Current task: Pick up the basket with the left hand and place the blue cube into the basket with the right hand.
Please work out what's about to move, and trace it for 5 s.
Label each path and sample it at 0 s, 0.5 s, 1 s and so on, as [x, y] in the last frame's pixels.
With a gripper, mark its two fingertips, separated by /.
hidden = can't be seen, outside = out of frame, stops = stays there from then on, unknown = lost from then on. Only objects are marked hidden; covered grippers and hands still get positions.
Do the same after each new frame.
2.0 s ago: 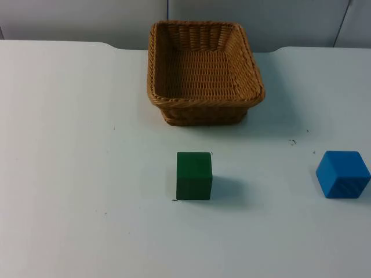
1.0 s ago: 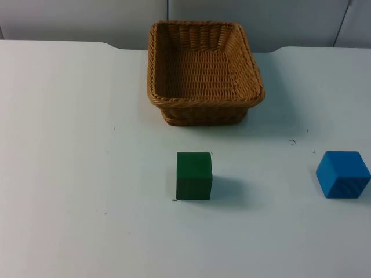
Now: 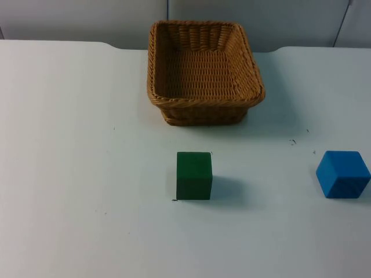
brown wicker basket: [205, 73] [205, 73] [205, 73] [205, 73] [205, 73] [205, 73] [206, 73] [200, 63] [190, 47] [181, 31] [130, 65]
robot's left gripper: outside outside outside [56, 10]/outside [113, 45]/[153, 32] [137, 77]/[173, 64] [158, 88]/[193, 75] [164, 89]/[182, 82] [171, 71]/[176, 68] [147, 3]/outside [74, 60]/[81, 57]

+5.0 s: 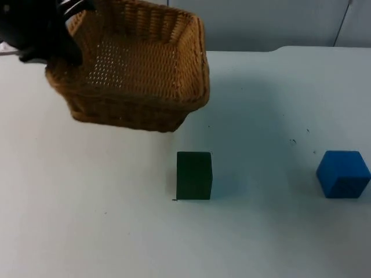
brown wicker basket: [130, 65] [79, 109] [80, 131] [78, 125] [77, 123] [77, 123] [77, 123] [78, 124] stops
blue cube: [343, 174] [343, 174] [343, 174] [343, 174] [342, 174] [340, 175] [338, 175] [346, 130] [356, 73] hidden hidden
robot's left gripper: [74, 60]/[81, 57] [3, 125]/[11, 122] [5, 142]/[12, 139] [4, 138]/[11, 134] [2, 136]/[10, 133] [2, 136]/[10, 133] [2, 136]/[10, 133] [4, 137]/[12, 133] stops
robot's right gripper: outside outside outside [358, 150]/outside [326, 172]/outside [308, 179]/[361, 178] [313, 181]/[346, 182] [314, 180]/[344, 181] [333, 86]/[365, 84] outside outside

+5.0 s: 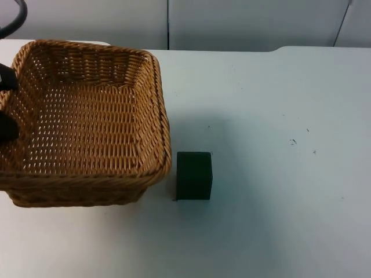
brown wicker basket: [81, 125] [82, 125] [82, 125] [82, 125] [83, 125] [82, 126] [82, 126] [75, 123] [67, 119] [61, 122] [59, 134]
blue cube: hidden [146, 13] [101, 52] [100, 95] [103, 112] [99, 112] [98, 112] [93, 110] [87, 108] [82, 111] [79, 121]
robot's left gripper: [6, 137]/[13, 133] [7, 138]/[14, 134] [7, 138]/[14, 134] [8, 138]/[15, 134] [9, 138]/[16, 134] [9, 138]/[16, 134] [9, 138]/[16, 134] outside/[6, 130] outside outside/[6, 144] outside/[4, 159]
robot's right gripper: outside [106, 17]/[144, 12] [64, 63]/[99, 55] [67, 107]/[98, 95] [71, 126]/[100, 114] [61, 134]/[107, 110] [53, 51]/[112, 21] outside outside outside outside

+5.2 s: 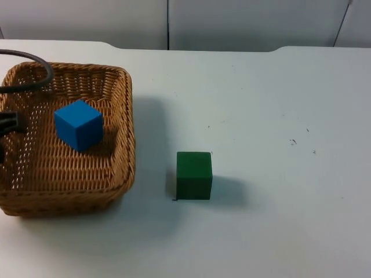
robot's left gripper: outside outside outside/[8, 127] outside outside outside outside outside outside outside outside

